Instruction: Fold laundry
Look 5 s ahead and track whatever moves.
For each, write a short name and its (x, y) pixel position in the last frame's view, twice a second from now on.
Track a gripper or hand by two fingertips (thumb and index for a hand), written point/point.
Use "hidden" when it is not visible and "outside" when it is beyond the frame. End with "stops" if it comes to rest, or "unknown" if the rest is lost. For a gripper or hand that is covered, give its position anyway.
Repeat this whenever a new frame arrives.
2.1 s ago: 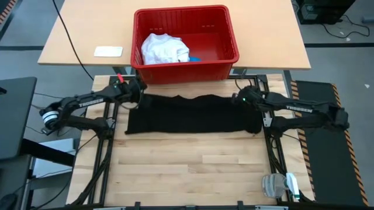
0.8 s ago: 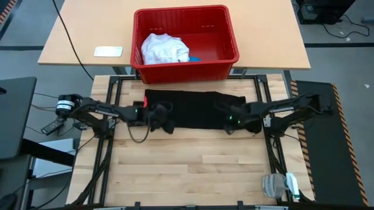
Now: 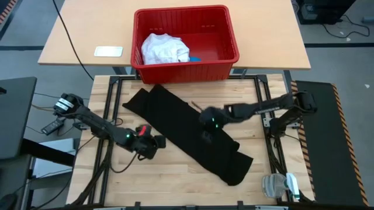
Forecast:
black shirt: (188, 135) (188, 135) (196, 145) (196, 146) (196, 146) (197, 146) (198, 140) (192, 119) (181, 91) (187, 123) (186, 133)
robot's left gripper: (158, 139)/(163, 139) (165, 136)/(174, 133) (166, 137)/(174, 138) (169, 147)/(175, 147) (176, 142)/(184, 142) (181, 137)/(183, 138) (187, 130)/(187, 130) (174, 96)/(174, 96) (171, 100)/(171, 100) (174, 153)/(174, 154) (164, 117)/(164, 118)
robot's right gripper: (199, 132)/(200, 130) (203, 116)/(205, 112) (208, 138)/(210, 135) (209, 125)/(213, 120) (201, 131)/(206, 125) (199, 135)/(199, 134) (202, 119)/(202, 119) (200, 92)/(201, 91) (202, 94)/(202, 94) (204, 142)/(204, 142) (191, 113)/(192, 113)

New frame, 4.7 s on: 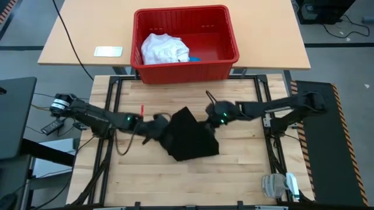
black shirt: (189, 136) (184, 130) (179, 124) (180, 124) (184, 126) (182, 139) (182, 143) (182, 143) (182, 143) (172, 142) (163, 140)
robot's left gripper: (173, 137)/(173, 137) (160, 112)/(164, 113) (154, 111)/(161, 113) (157, 123)/(166, 123) (175, 126)/(177, 126) (174, 136)/(175, 136) (171, 130)/(174, 130) (172, 113)/(174, 115) (184, 131)/(186, 134) (172, 135)/(176, 138) (142, 130)/(146, 133)
robot's right gripper: (199, 126)/(199, 126) (192, 112)/(194, 111) (191, 109)/(194, 107) (191, 128)/(194, 125) (188, 131)/(190, 128) (196, 131)/(198, 128) (203, 131)/(206, 128) (200, 134)/(202, 131) (199, 114)/(201, 112) (203, 109)/(205, 106) (203, 111)/(205, 108)

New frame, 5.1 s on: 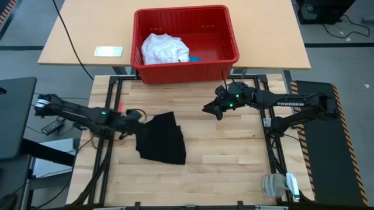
black shirt: (161, 140) (161, 140) (161, 140) (150, 145) (146, 145) (143, 146) stops
blue cloth: (191, 61) (191, 61) (191, 61) (191, 61) (191, 61) (191, 61) (191, 61) (191, 62) (192, 64) (192, 66) (193, 69)
hand on the right: outside outside outside outside outside outside outside outside (212, 197)/(221, 191) (209, 198)/(218, 192) (204, 198)/(214, 192)
robot's left gripper: (143, 129)/(147, 131) (163, 119)/(166, 121) (175, 130)/(179, 132) (158, 147)/(161, 150) (158, 135)/(161, 138) (165, 87)/(168, 90) (167, 69)/(170, 72) (167, 74)/(169, 78) (163, 81)/(164, 85) (164, 83)/(165, 87) (168, 87)/(169, 91)
robot's right gripper: (202, 110)/(204, 107) (201, 90)/(202, 87) (204, 96)/(206, 92) (207, 108)/(209, 104) (199, 114)/(200, 110) (194, 86)/(196, 83) (203, 55)/(207, 53) (201, 63)/(205, 62) (198, 44)/(202, 42) (189, 56)/(194, 52) (186, 64)/(191, 60)

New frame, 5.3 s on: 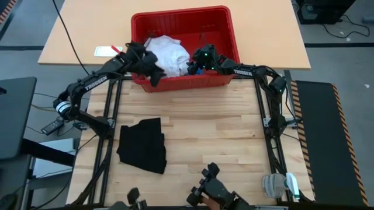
white shirt: (166, 57) (167, 58) (167, 58) (167, 58) (167, 58) (168, 57) (170, 56) (176, 57) (175, 70) (177, 85) (171, 102)
hand on the left: outside outside (150, 202)/(142, 198) (152, 201)/(143, 194) (158, 199)/(150, 191) (157, 194)/(150, 187) (152, 194)/(146, 188) outside outside outside outside
hand on the right: (202, 198)/(212, 193) (204, 202)/(214, 196) outside outside (223, 205)/(233, 199) (223, 205)/(233, 200) (223, 205)/(233, 200) outside outside outside outside
robot's left gripper: (164, 71)/(167, 75) (163, 70)/(166, 74) (166, 69)/(170, 73) (165, 62)/(169, 66) (170, 60)/(174, 64) (172, 69)/(173, 69) (176, 45)/(176, 45) (177, 47)/(177, 47) (173, 61)/(173, 61) (172, 71)/(172, 71) (156, 107)/(156, 107)
robot's right gripper: (186, 64)/(191, 60) (187, 55)/(192, 50) (192, 50)/(198, 44) (199, 50)/(205, 44) (201, 47)/(208, 42) (203, 46)/(209, 42) (203, 47)/(209, 44) (212, 46)/(217, 43) (208, 61)/(212, 57) (219, 83)/(221, 78) (219, 87)/(220, 82)

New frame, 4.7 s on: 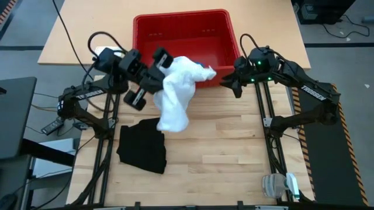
white shirt: (178, 91) (166, 110) (183, 133) (194, 125) (197, 128) stops
red plastic bin: (185, 50) (185, 50) (185, 50) (185, 50) (185, 50) (185, 48) (186, 42) (187, 36) (187, 31) stops
blue cloth: (189, 65) (189, 65) (189, 65) (189, 65) (189, 65) (189, 64) (188, 57) (187, 49) (187, 44) stops
robot's left gripper: (168, 86)/(168, 86) (147, 107)/(147, 107) (183, 72)/(183, 72) (204, 91)/(204, 91) (198, 102)/(200, 104) (185, 96)/(189, 100) (185, 87)/(189, 90) (187, 60)/(190, 62) (185, 62)/(186, 64) (194, 90)/(194, 94) (203, 103)/(204, 108)
robot's right gripper: (220, 84)/(222, 80) (218, 87)/(220, 83) (221, 88)/(223, 83) (229, 93)/(232, 89) (235, 98)/(239, 94) (233, 105)/(237, 100) (225, 114)/(230, 111) (217, 97)/(221, 96) (217, 94)/(221, 94) (213, 100)/(216, 101) (217, 123)/(221, 121)

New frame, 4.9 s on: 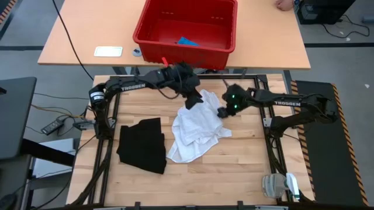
white shirt: (197, 128) (197, 128) (197, 127) (195, 120) (191, 112) (186, 111) (187, 116) (186, 118) stops
robot's left gripper: (202, 98)/(203, 102) (202, 117)/(204, 122) (207, 109)/(207, 109) (201, 78)/(201, 78) (182, 60)/(182, 60) (183, 67)/(183, 67) (184, 77)/(184, 77) (181, 77)/(183, 79) (176, 98)/(180, 105) (192, 108)/(194, 115) (194, 100)/(197, 105)
robot's right gripper: (216, 117)/(220, 116) (218, 136)/(221, 132) (219, 139)/(221, 135) (227, 114)/(230, 112) (210, 114)/(212, 112) (202, 130)/(204, 127) (211, 129)/(214, 127) (214, 122)/(217, 119) (213, 125)/(217, 122) (221, 129)/(225, 126) (221, 131)/(225, 129)

